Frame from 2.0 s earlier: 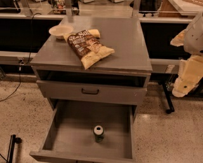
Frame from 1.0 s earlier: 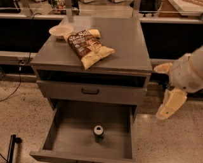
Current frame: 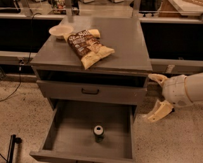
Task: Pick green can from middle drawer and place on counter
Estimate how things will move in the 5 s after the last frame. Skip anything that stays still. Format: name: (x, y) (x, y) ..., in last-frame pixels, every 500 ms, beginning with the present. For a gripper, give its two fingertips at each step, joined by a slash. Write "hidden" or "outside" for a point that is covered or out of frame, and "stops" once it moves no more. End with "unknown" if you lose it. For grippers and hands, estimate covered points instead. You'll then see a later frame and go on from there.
robot gripper: (148, 76)/(144, 119) (141, 85)/(136, 127) (134, 95)/(128, 134) (124, 102)/(119, 140) (117, 107)/(112, 146) (113, 105)/(106, 142) (110, 104)/(101, 138) (107, 110)/(99, 143) (105, 114)/(97, 145) (102, 118)/(95, 147) (99, 123)/(93, 144)

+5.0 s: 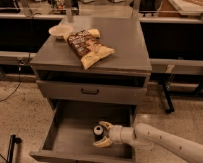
green soda can: (99, 134) (98, 136) stops
robot gripper: (99, 123)/(93, 144) (96, 127)/(93, 139) (96, 127)/(93, 139) (95, 127)/(92, 138) (95, 127)/(92, 138) (95, 127)/(92, 139) (94, 128)/(91, 140) (99, 121)/(92, 148) (100, 118)/(92, 151) (100, 118)/(92, 150) (97, 121)/(91, 146)

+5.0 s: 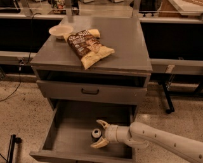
green soda can: (97, 137) (97, 136) (95, 135) (94, 137) (94, 138) (95, 139) (103, 128) (108, 120) (114, 120) (120, 115) (121, 111)
robot gripper: (97, 121)/(91, 146) (93, 126)/(90, 140) (91, 127)/(89, 139) (88, 129)/(88, 145) (87, 130)/(88, 148) (87, 130)/(89, 149) (94, 116)/(98, 137) (98, 107)/(103, 129) (104, 106)/(109, 129) (112, 98)/(117, 121) (113, 95)/(117, 117)

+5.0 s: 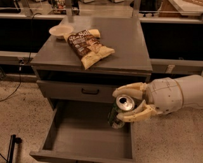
green soda can: (121, 111) (125, 92) (130, 72) (131, 59) (130, 50) (130, 50) (129, 52) (128, 50) (127, 48) (128, 50) (128, 52)
robot gripper: (113, 95)/(117, 117) (118, 75)/(122, 93) (123, 55)/(127, 69) (125, 42)/(127, 54) (127, 34)/(126, 44) (126, 35)/(125, 44) (124, 37)/(123, 46) (124, 36)/(122, 45) (123, 34)/(121, 42) (124, 36)/(122, 44) (126, 37)/(123, 45)

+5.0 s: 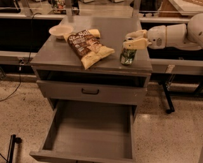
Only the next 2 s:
robot gripper: (126, 37)/(123, 45) (126, 36)/(123, 47) (127, 34)/(123, 51) (132, 30)/(125, 52) (133, 26)/(128, 50)

